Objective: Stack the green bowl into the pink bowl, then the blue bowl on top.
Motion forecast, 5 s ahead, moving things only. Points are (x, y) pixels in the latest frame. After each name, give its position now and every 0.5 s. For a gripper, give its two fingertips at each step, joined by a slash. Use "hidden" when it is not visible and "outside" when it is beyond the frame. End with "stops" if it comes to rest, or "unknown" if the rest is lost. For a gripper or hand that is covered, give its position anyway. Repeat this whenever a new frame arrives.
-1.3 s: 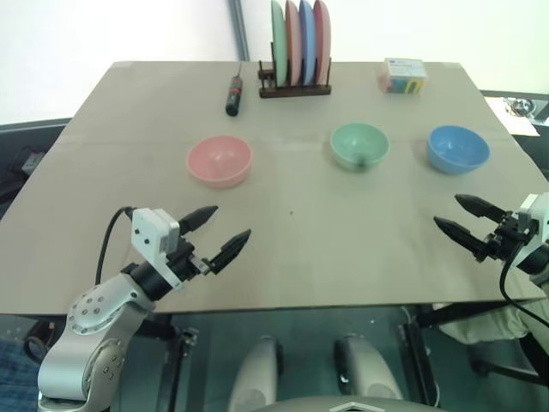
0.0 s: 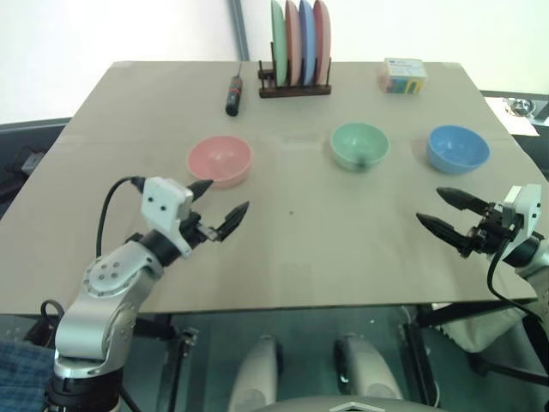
pink bowl: (220, 161) (220, 161) (221, 158) (244, 160) (289, 178) (324, 194) (322, 198) stops
green bowl: (360, 146) (360, 146) (360, 146) (360, 146) (360, 146) (360, 146) (360, 146) (360, 146) (363, 142) (367, 134) (320, 152)
left gripper: (214, 180)/(250, 202) (218, 171)/(248, 190) (225, 171)/(249, 189) (248, 175)/(265, 190) (286, 190)/(294, 205) (327, 198)/(321, 226) (280, 171)/(292, 210) (206, 170)/(236, 200) (190, 173)/(224, 200) (194, 175)/(229, 203) (201, 173)/(233, 201)
right gripper: (437, 190)/(416, 214) (423, 168)/(402, 195) (419, 165)/(399, 193) (418, 166)/(398, 195) (415, 165)/(395, 195) (414, 165)/(394, 195) (403, 155)/(386, 185) (365, 148)/(359, 179) (360, 150)/(356, 172) (365, 148)/(359, 163) (331, 175)/(323, 191)

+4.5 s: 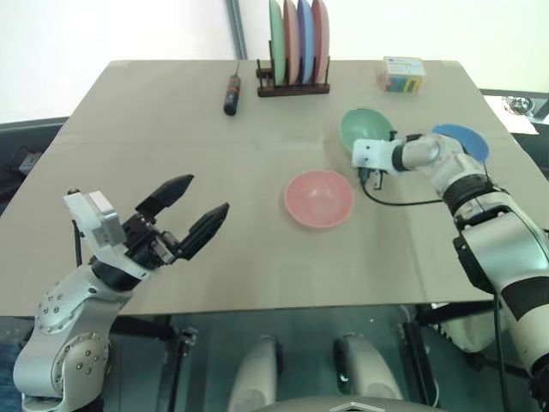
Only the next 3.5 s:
green bowl: (367, 134) (320, 152) (320, 193) stops
blue bowl: (458, 149) (458, 149) (458, 149) (458, 149) (461, 148) (463, 146) (388, 127) (331, 158)
left gripper: (194, 175)/(229, 203) (201, 173)/(233, 201) (202, 172)/(234, 201) (226, 162)/(256, 192) (236, 156)/(265, 188) (246, 150)/(274, 184) (230, 174)/(256, 205) (213, 192)/(238, 222)
right gripper: (365, 148)/(359, 163) (331, 175)/(323, 191) (318, 179)/(326, 208) (425, 131)/(408, 148) (434, 138)/(420, 154) (443, 144)/(431, 161) (383, 143)/(370, 159) (335, 150)/(330, 183)

